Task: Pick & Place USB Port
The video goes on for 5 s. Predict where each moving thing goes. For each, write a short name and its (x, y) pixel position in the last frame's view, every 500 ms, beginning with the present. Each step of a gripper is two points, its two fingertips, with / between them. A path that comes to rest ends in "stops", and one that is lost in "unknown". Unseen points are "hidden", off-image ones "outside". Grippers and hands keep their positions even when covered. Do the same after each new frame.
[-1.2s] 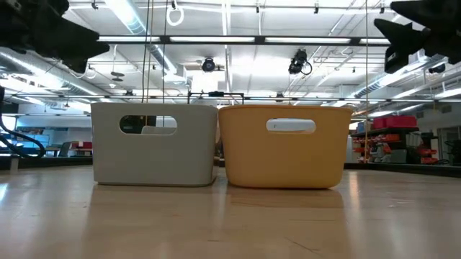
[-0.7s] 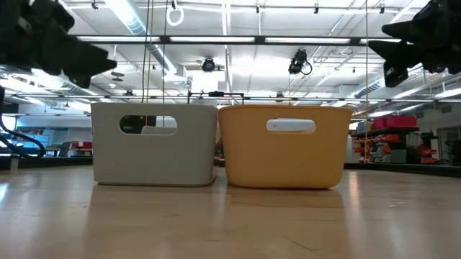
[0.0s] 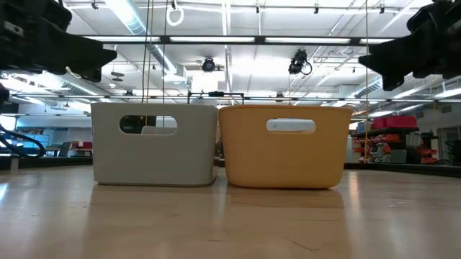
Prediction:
robot's left gripper: (115, 56)/(102, 48) (115, 59)/(100, 49) (107, 52)/(88, 43) (117, 59)/(103, 48) (116, 51)/(101, 39) (125, 72)/(118, 63) (117, 65)/(105, 56) (117, 63)/(105, 53) (118, 55)/(106, 44) stops
robot's right gripper: (368, 52)/(359, 61) (360, 73)/(355, 81) (384, 66)/(370, 76) (376, 78)/(365, 87) stops

